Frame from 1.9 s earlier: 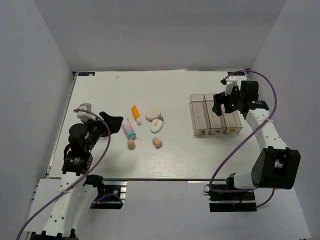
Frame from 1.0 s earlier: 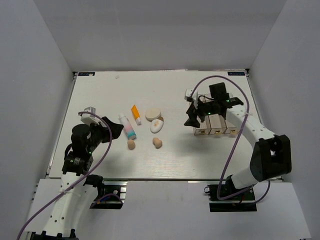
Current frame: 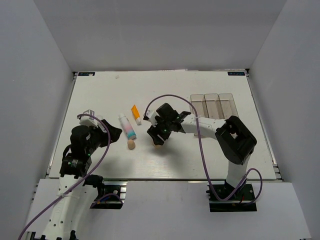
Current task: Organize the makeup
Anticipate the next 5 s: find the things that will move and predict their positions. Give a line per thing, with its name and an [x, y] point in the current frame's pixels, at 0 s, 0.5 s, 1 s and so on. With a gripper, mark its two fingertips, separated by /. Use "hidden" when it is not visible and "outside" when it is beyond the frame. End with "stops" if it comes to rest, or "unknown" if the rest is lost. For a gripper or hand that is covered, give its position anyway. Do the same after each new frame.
gourd-shaped beige sponge: [158, 143] [159, 138] [163, 129] [186, 111] [198, 108] [197, 114] [197, 115] [197, 115] [197, 115] hidden [197, 115]
egg-shaped beige sponge: [131, 145] [131, 145] [131, 145] [131, 145] [131, 145] [131, 145] [135, 142] [155, 118] [190, 110] [199, 118] [201, 124]
robot's left gripper: [110, 133]/[121, 130] [116, 132]/[123, 130] [123, 132]/[126, 131] [128, 134]/[134, 134] [129, 140]/[138, 140] [126, 144]/[137, 144] [131, 145]/[131, 145] [151, 121]/[151, 121] [189, 111]/[189, 111] [201, 114]/[204, 115] [196, 114]/[202, 114]
robot's right gripper: [155, 143]/[160, 135] [156, 143]/[157, 142] [162, 130]/[162, 130] [195, 101]/[195, 101] [199, 108]/[202, 106] [198, 108]/[204, 105] [198, 107]/[203, 103] [200, 107]/[204, 103] [217, 101]/[217, 101] [217, 106]/[219, 105] [209, 107]/[215, 104]

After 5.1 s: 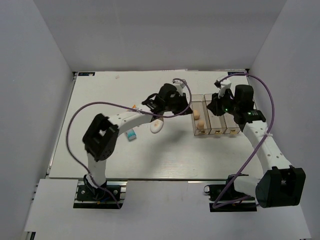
white oval bottle with brown cap: [157, 125] [157, 125] [157, 125] [157, 125] [157, 125] [157, 125] [173, 126] [183, 117] [206, 106] [215, 106] [216, 108]
robot's left gripper: [191, 111]/[192, 111] [140, 116]/[150, 115] [128, 125]/[138, 122] [126, 127]/[136, 125] [125, 128]/[136, 126] [126, 131]/[137, 129] [131, 135]/[140, 133] [133, 138]/[142, 136] [138, 137]/[147, 135] [141, 137]/[150, 135] [143, 134]/[153, 132]
robot's right gripper: [207, 106]/[209, 105] [175, 124]/[180, 120] [153, 119]/[166, 117] [152, 123]/[165, 122] [150, 126]/[163, 124] [152, 125]/[163, 123] [168, 131]/[178, 126] [173, 118]/[183, 113] [203, 105]/[215, 101] [211, 109]/[223, 104] [212, 108]/[224, 103]

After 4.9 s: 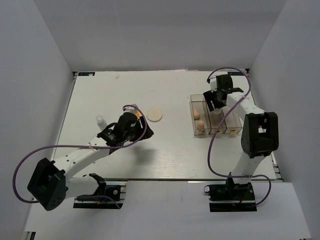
orange tube with white cap: [136, 115] hidden [136, 115] [136, 115] [136, 115] [151, 102] [189, 101] [214, 105] [221, 113] [216, 119] [214, 121]
robot's left gripper: [143, 135]/[153, 133] [138, 129]/[150, 126] [139, 119]/[141, 118] [130, 114]/[140, 112] [133, 116]/[139, 116] [143, 109]/[146, 108] [194, 102]/[196, 102] [216, 107]/[218, 107] [218, 108]/[223, 107] [215, 104]/[219, 104] [162, 96]/[163, 96]
robot's right gripper: [212, 108]/[224, 103] [212, 107]/[223, 103] [209, 99]/[209, 99] [206, 103]/[206, 103] [206, 104]/[206, 104] [208, 103]/[208, 103] [224, 94]/[224, 94] [232, 98]/[232, 98] [233, 99]/[233, 99] [227, 99]/[229, 99] [196, 111]/[202, 105]

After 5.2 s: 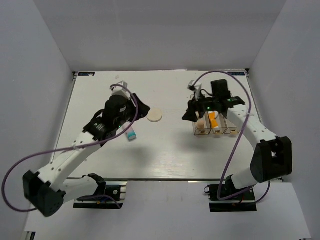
round cream powder puff: [154, 115] [154, 115] [154, 115] [154, 115] [154, 115] [155, 115] [164, 110] [190, 101] [200, 105] [200, 106] [202, 106]
robot's left gripper: [140, 110]/[149, 107] [104, 131]/[115, 125] [101, 138]/[113, 132] [109, 139]/[120, 132] [111, 137]/[123, 131] [112, 137]/[124, 131] [115, 140]/[127, 135] [118, 140]/[129, 134] stops
robot's right gripper: [182, 118]/[186, 111] [137, 127]/[146, 120] [133, 119]/[140, 115] [160, 109]/[163, 108] [159, 112]/[164, 110] [160, 114]/[160, 114] [166, 104]/[166, 104] [198, 101]/[198, 101] [209, 103]/[209, 103] [202, 105]/[211, 102] [204, 101]/[212, 98]

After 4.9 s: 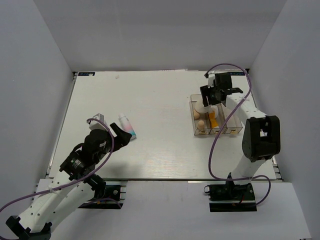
pink and teal bottle: [127, 127] [127, 127] [127, 127] [128, 127] [141, 116] [181, 91] [231, 107] [230, 110] [231, 113] stops
robot's left gripper: [119, 140]/[131, 135] [112, 135]/[115, 134] [96, 141]/[106, 134] [97, 142]/[108, 135] [98, 143]/[108, 136] [101, 144]/[113, 137] [101, 141]/[113, 135] [100, 141]/[114, 134] [100, 140]/[115, 135] [100, 135]/[116, 131] [96, 133]/[111, 129]
robot's right gripper: [204, 103]/[214, 100] [167, 113]/[170, 107] [126, 125]/[136, 117] [120, 131]/[131, 123] [127, 128]/[132, 123] [180, 86]/[188, 83] [226, 108]/[235, 108] [224, 110]/[233, 109] [225, 108]/[231, 107] [217, 97]/[223, 95] [214, 98]/[220, 96]

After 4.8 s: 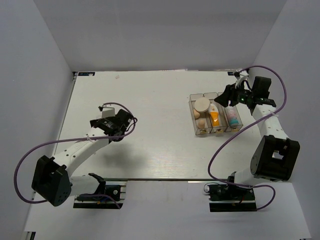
slim white bottle: hidden hidden hidden [143, 96] [188, 94] [215, 100] [222, 107] [224, 108] [224, 107] [225, 106] [226, 103]
robot's left gripper: [96, 135]/[112, 131] [97, 130]/[112, 126] [99, 127]/[106, 125] [133, 96]/[141, 95] [190, 90]/[193, 90] [214, 102]/[217, 100] [220, 106]/[223, 104] [220, 108]/[224, 106] [220, 108]/[225, 106] [221, 106]/[225, 104] [223, 100]/[228, 99]
robot's right gripper: [215, 99]/[221, 96] [214, 99]/[220, 97] [214, 99]/[220, 97] [220, 98]/[220, 98] [233, 97]/[233, 97] [239, 98]/[239, 98] [241, 97]/[241, 97] [237, 98]/[238, 98] [233, 100]/[235, 99] [231, 106]/[236, 99] [227, 112]/[232, 100]

